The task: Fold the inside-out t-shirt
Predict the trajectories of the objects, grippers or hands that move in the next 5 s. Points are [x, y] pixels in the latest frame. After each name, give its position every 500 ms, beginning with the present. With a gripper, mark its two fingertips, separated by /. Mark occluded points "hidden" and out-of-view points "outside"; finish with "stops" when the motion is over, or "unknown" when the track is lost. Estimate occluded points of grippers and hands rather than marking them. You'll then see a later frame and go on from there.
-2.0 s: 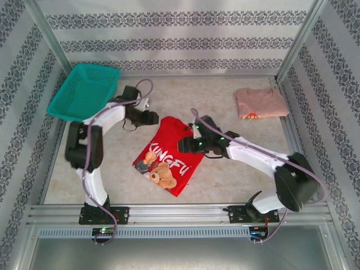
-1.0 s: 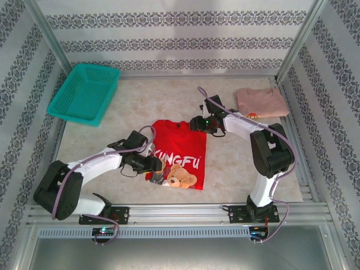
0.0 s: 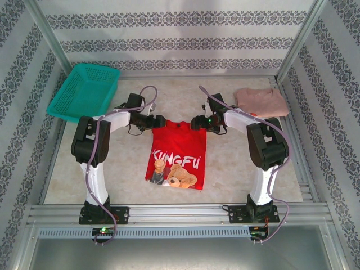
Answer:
red KUNGFU t-shirt: [178, 155] [178, 155] [178, 155] [177, 155] [178, 149] [178, 134] [178, 91] [177, 134] [177, 147] stops
robot's left gripper: [154, 128]/[165, 126] [155, 128]/[165, 126] [158, 129]/[165, 127] [162, 130]/[164, 129] [162, 128]/[162, 128] [161, 109]/[161, 109] [157, 69]/[158, 69] [163, 137]/[164, 137] [158, 138]/[159, 138] [153, 143]/[154, 143] [141, 137]/[152, 135]
robot's right gripper: [194, 127]/[207, 129] [193, 129]/[206, 131] [194, 129]/[202, 130] [193, 128]/[197, 129] [195, 126]/[195, 126] [193, 107]/[194, 107] [199, 65]/[200, 65] [194, 135]/[194, 135] [198, 133]/[199, 133] [193, 132]/[193, 132] [199, 125]/[207, 125]

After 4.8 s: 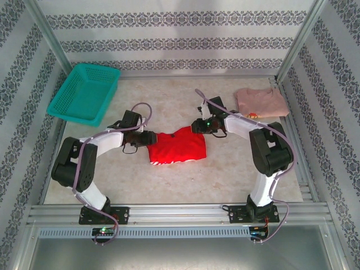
red KUNGFU t-shirt: [177, 146] [177, 146] [177, 146] [177, 146] [177, 147] [186, 139] [211, 122] [236, 105] [252, 99] [260, 102] [262, 102]
robot's left gripper: [147, 142]/[155, 141] [151, 143]/[161, 142] [148, 157]/[158, 155] [153, 158]/[160, 157] [155, 160]/[161, 159] [152, 158]/[160, 157] [138, 136]/[151, 135] [140, 138]/[153, 137] [144, 140]/[157, 139] [147, 143]/[159, 142] [143, 132]/[158, 131]
robot's right gripper: [193, 130]/[198, 130] [188, 136]/[195, 135] [191, 140]/[198, 141] [196, 142]/[207, 144] [188, 142]/[198, 144] [191, 140]/[191, 141] [220, 107]/[221, 107] [249, 84]/[250, 84] [268, 89]/[269, 89] [277, 96]/[280, 95] [264, 92]/[284, 91]

